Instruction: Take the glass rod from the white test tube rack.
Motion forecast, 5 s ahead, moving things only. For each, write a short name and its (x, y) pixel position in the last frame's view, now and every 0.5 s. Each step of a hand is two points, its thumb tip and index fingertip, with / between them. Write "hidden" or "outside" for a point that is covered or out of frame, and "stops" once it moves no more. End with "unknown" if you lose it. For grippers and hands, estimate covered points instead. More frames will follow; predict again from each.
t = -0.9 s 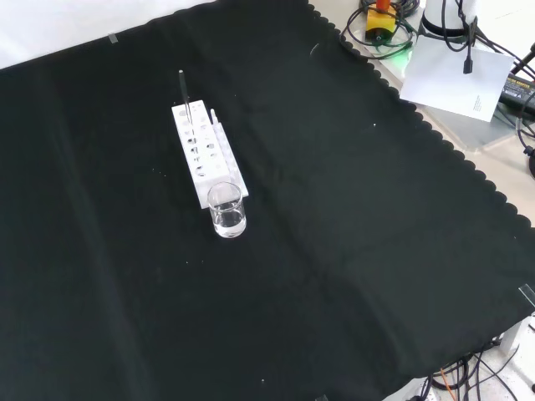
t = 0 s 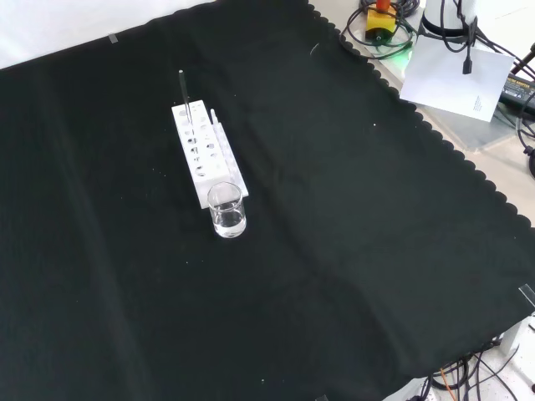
white robot hand: outside outside outside outside outside (185, 16)/(139, 12) (190, 42)/(143, 41) (195, 69)/(147, 70) (197, 83)/(150, 84) (194, 81)/(156, 83) (196, 84)/(165, 88)

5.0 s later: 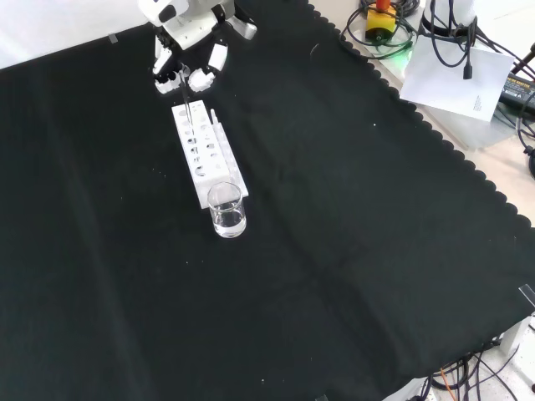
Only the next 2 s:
glass rod: (190, 117) (191, 117) (186, 114) (188, 93) (192, 81)
white robot hand: (196, 84)/(165, 88) (193, 86)/(179, 90) (189, 83)/(176, 88) (193, 60)/(180, 67) (199, 45)/(186, 53)

